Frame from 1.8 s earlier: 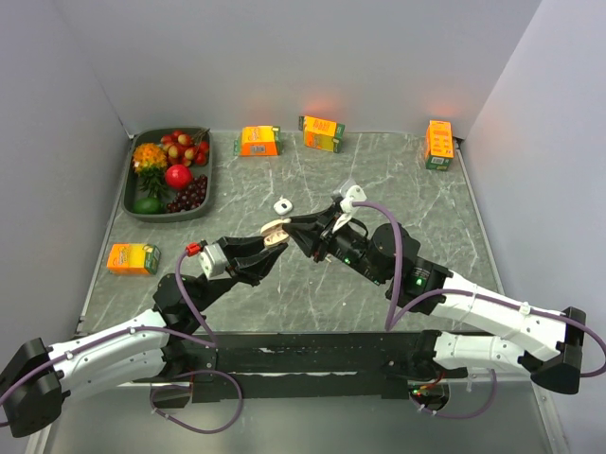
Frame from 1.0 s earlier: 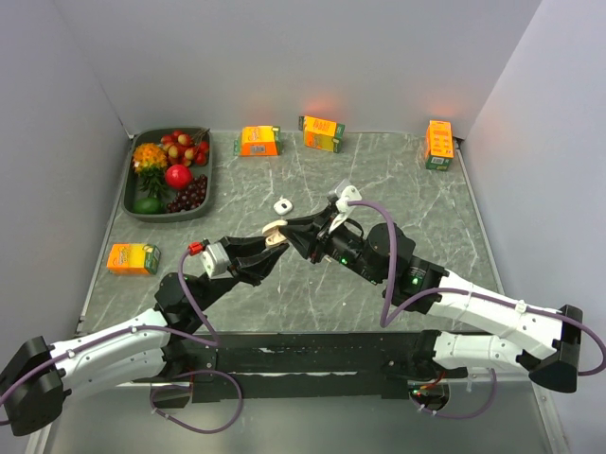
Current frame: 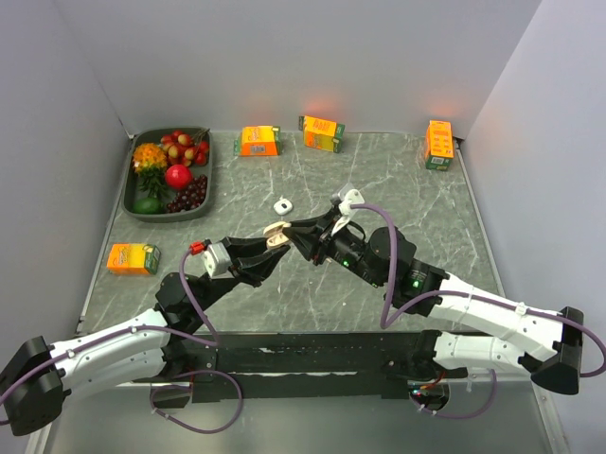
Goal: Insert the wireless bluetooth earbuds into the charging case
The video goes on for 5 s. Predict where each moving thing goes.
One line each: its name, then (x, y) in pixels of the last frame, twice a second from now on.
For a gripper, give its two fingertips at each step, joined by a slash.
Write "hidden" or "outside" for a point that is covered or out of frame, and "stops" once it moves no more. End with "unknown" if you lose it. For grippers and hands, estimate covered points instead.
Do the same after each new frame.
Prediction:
robot's right gripper: (284, 227)/(288, 223) (282, 231)/(293, 220) (290, 227)/(303, 216) (295, 224)/(311, 213) (288, 228)/(302, 218) (286, 230)/(300, 220) (280, 234)/(292, 223) (280, 235)/(292, 225) (282, 235)/(294, 224) (284, 223)/(298, 213) (278, 231)/(290, 220)

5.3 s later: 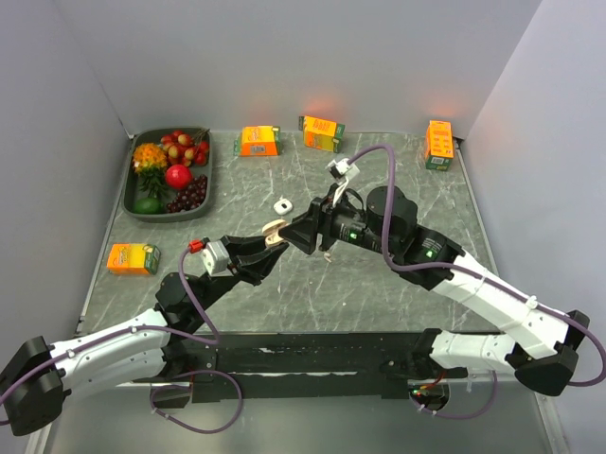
robot's right gripper: (279, 231)/(291, 221) (279, 234)/(291, 223) (285, 231)/(299, 221) (280, 236)/(294, 226) (277, 242)/(290, 231) (272, 246)/(285, 234) (283, 235)/(297, 223) (279, 239)/(293, 227) (276, 241)/(290, 229) (270, 246)/(284, 233) (281, 235)/(296, 221)

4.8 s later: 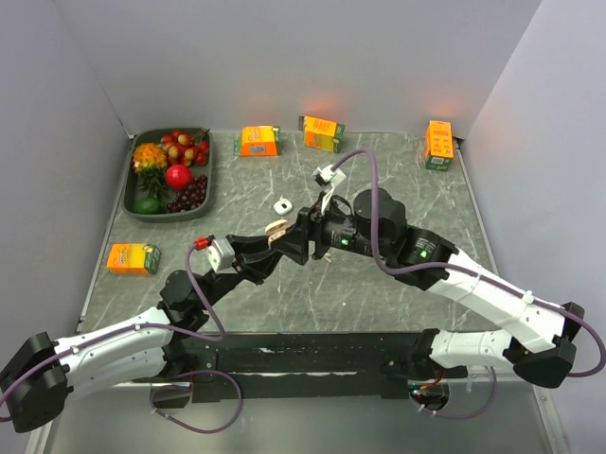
beige charging case: (278, 233) (278, 232) (278, 231) (278, 230) (278, 231) (269, 229) (265, 232) stops
beige earbud: (285, 233) (287, 232) (286, 231) (286, 231) (286, 231) (276, 231) (272, 234) stops
robot's left gripper: (284, 235)/(290, 243) (284, 234)/(290, 242) (284, 233)/(289, 241) (283, 233)/(289, 241) (283, 233)/(289, 241) (272, 231)/(279, 239) (271, 234)/(277, 242) stops
robot's right gripper: (271, 242)/(285, 230) (281, 239)/(296, 226) (277, 243)/(292, 230) (274, 246)/(288, 234) (272, 245)/(286, 232) (321, 219)/(339, 214) (316, 257)/(333, 253) (319, 254)/(332, 249) (321, 258)/(332, 253) (319, 256)/(329, 252) (322, 255)/(326, 253)

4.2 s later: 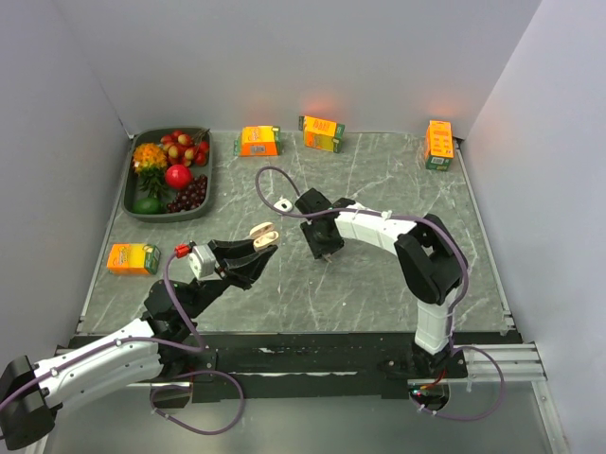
robot's right gripper: (320, 256)/(331, 252) (320, 256)/(327, 252) (322, 253)/(326, 251) (326, 247)/(330, 247) (325, 249)/(335, 252) (312, 240)/(326, 236) (316, 254)/(328, 245) (317, 259)/(326, 250) (317, 259)/(326, 251) (318, 260)/(326, 254) (321, 259)/(323, 258)

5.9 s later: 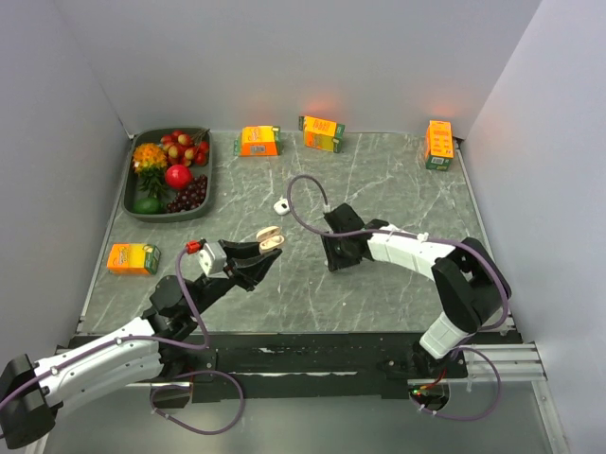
beige charging case: (270, 238) (269, 239) (268, 240) (268, 240) (268, 240) (268, 240) (268, 239) (269, 237) (272, 228) (274, 218) (272, 214)
beige earbud: (277, 241) (276, 242) (276, 242) (276, 242) (276, 242) (276, 242) (276, 241) (276, 239) (279, 230) (282, 220) (279, 214)
beige earbud: (327, 263) (327, 262) (327, 259) (327, 258) hidden hidden hidden hidden hidden (299, 217) (294, 214)
robot's left gripper: (275, 241)/(280, 249) (273, 242)/(279, 249) (272, 242)/(278, 250) (273, 242)/(278, 250) (273, 242)/(279, 250) (273, 242)/(279, 250) (272, 242)/(278, 250) (274, 239)/(280, 247) (279, 233)/(285, 240) (279, 221)/(287, 228) (276, 214)/(285, 220)
robot's right gripper: (331, 268)/(340, 265) (330, 271)/(333, 270) (316, 256)/(329, 252) (319, 256)/(332, 251) (320, 256)/(328, 252) (321, 256)/(325, 253) (316, 233)/(320, 232) (303, 208)/(306, 207) (304, 204)/(304, 204) (300, 211)/(299, 211) (295, 205)/(296, 205)

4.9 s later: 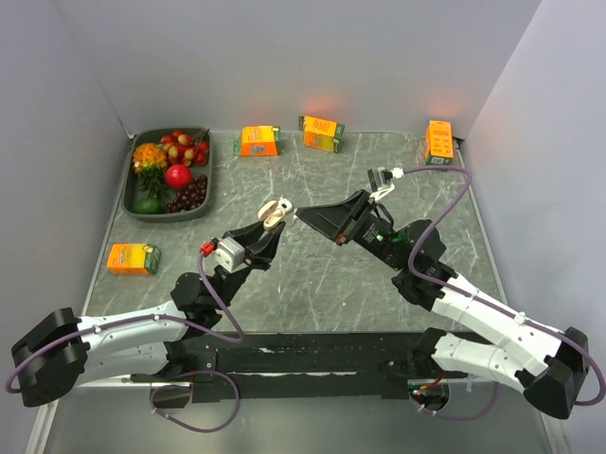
beige earbud: (295, 215) (287, 213) (281, 212) hidden hidden hidden hidden hidden (274, 219) stops
robot's right gripper: (297, 208)/(297, 208) (288, 205)/(289, 206) (280, 207)/(282, 208) (275, 210)/(277, 212) (274, 208)/(276, 210) (274, 209)/(275, 211) (275, 207)/(277, 208) (272, 208)/(273, 210) (273, 208)/(276, 211) (275, 210)/(280, 214) (280, 211)/(287, 215)

